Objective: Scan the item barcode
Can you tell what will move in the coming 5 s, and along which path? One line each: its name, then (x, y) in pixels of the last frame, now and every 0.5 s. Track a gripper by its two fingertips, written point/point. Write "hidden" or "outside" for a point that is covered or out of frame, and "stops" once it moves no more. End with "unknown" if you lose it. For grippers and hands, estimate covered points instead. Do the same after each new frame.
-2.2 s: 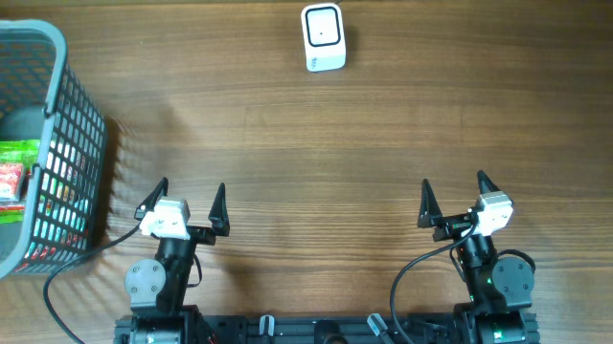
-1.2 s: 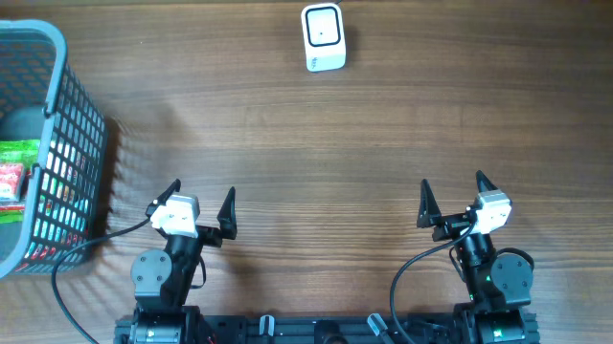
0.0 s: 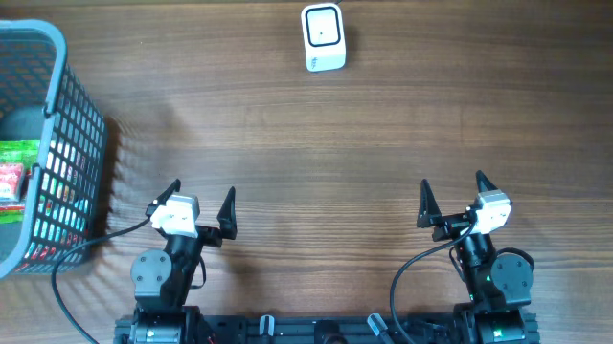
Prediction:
robot's left gripper: (181, 181)/(230, 188) (156, 207)/(209, 205) (46, 104)/(112, 75) outside outside outside outside/(7, 143) outside/(45, 172) (35, 162)/(79, 162) (49, 178)/(86, 174) outside/(16, 131)

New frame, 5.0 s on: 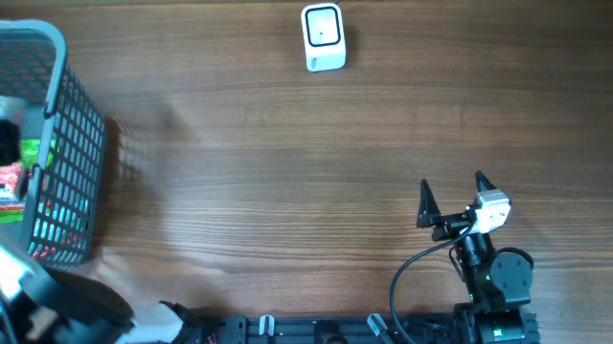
cup of instant noodles: (6, 115) (111, 109) (223, 115) (325, 141) (336, 164) stops
robot's left gripper: outside/(16, 131) outside/(54, 106) (208, 105)/(237, 118) (320, 136)/(340, 153) (300, 103)/(336, 137) outside outside/(8, 165) outside/(8, 165) outside outside/(31, 148) (4, 187)/(56, 170)

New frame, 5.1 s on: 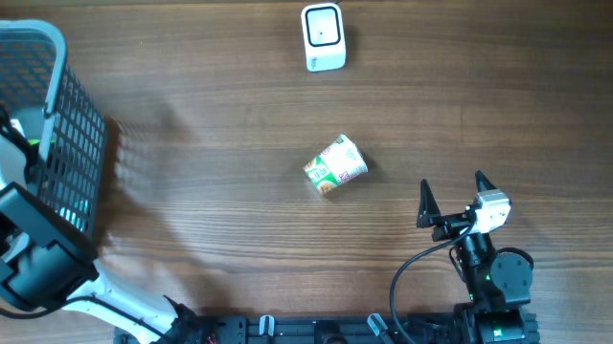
green snack bag: (13, 181) (22, 175) (26, 163) (21, 131) (29, 29) (241, 163) (246, 163) stops
robot's left gripper: (3, 190)/(54, 173) (3, 200)/(52, 179) (25, 174)/(55, 163) (29, 140)/(30, 140) (9, 59)/(9, 59) (234, 164)/(238, 164) (137, 79)/(182, 53) outside (34, 257)/(34, 210) (44, 241)/(44, 238) outside

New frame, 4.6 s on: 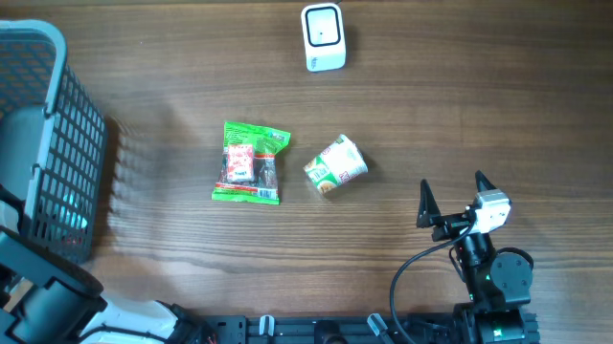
cup of instant noodles: (336, 164) (336, 164) (336, 164) (336, 164) (336, 164) (336, 164) (336, 164) (335, 165) (333, 165) (342, 169) (350, 169)
green snack bag: (248, 162) (248, 162) (248, 162) (253, 163) (272, 163) stops
small red and white tissue pack: (239, 162) (239, 162) (239, 162) (244, 162) (263, 161) stops
light blue packet: hidden (1, 144) (179, 173) (217, 178) (225, 183) stops
thin red sachet: (43, 248) hidden (156, 161) (203, 167) (220, 178) stops
robot's left gripper: (43, 240)/(43, 237) outside (168, 154)/(171, 152) (204, 162)/(207, 161) (206, 146)/(247, 137) (206, 143)/(238, 130) (210, 139)/(254, 124) stops
robot's right gripper: (424, 182)/(474, 173) (424, 182)/(474, 173) (424, 182)/(474, 173) (424, 182)/(474, 173) (424, 182)/(474, 173) (424, 181)/(474, 173) (438, 163)/(479, 172) (358, 137)/(391, 163) (327, 145)/(359, 171) (331, 146)/(366, 165) (346, 151)/(379, 170)

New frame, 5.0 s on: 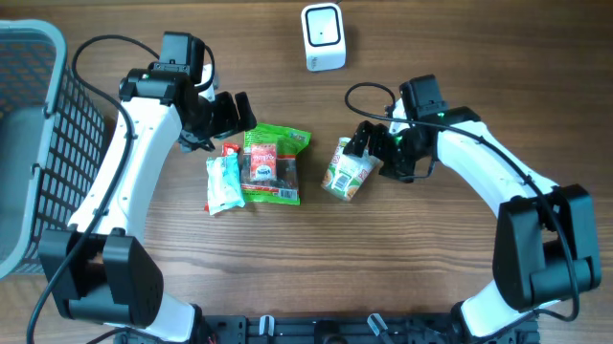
cup of instant noodles: (350, 169) (350, 169) (346, 166) (345, 163) (347, 159) (353, 152) (359, 146) (350, 94) hidden (349, 19) (440, 65)
robot's left gripper: (210, 138)/(254, 123) (210, 137)/(254, 122) (210, 137)/(254, 122) (210, 137)/(254, 122) (210, 137)/(254, 121) (210, 135)/(254, 120) (137, 138)/(179, 113) stops
robot's right gripper: (346, 151)/(379, 170) (374, 145)/(405, 164) (348, 160)/(376, 174) (343, 150)/(368, 164) (331, 150)/(356, 164) (331, 138)/(350, 142) (352, 140)/(359, 142) (366, 86)/(392, 83) (303, 24)/(333, 8) (319, 6)/outside (427, 35)/(457, 26)

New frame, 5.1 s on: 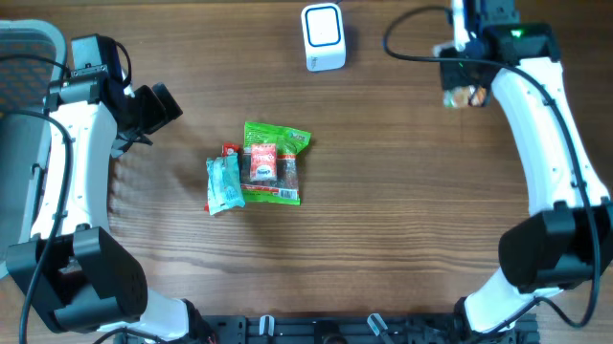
cup of instant noodles: (463, 76) (470, 127) (474, 158) stops
small red and white tissue pack: (263, 161) (263, 161) (263, 161) hidden (284, 152) (323, 131) (347, 118) (370, 105) (413, 45) hidden hidden
robot's right gripper: (449, 75)/(477, 70) (466, 124)/(496, 124) (281, 137)/(309, 129) (257, 155)/(281, 150) (275, 149)/(276, 149) (359, 137)/(359, 137) (368, 134)/(368, 134) (368, 102)/(369, 102) (438, 55)/(439, 55) (352, 11)/(353, 11) (331, 22)/(332, 22)

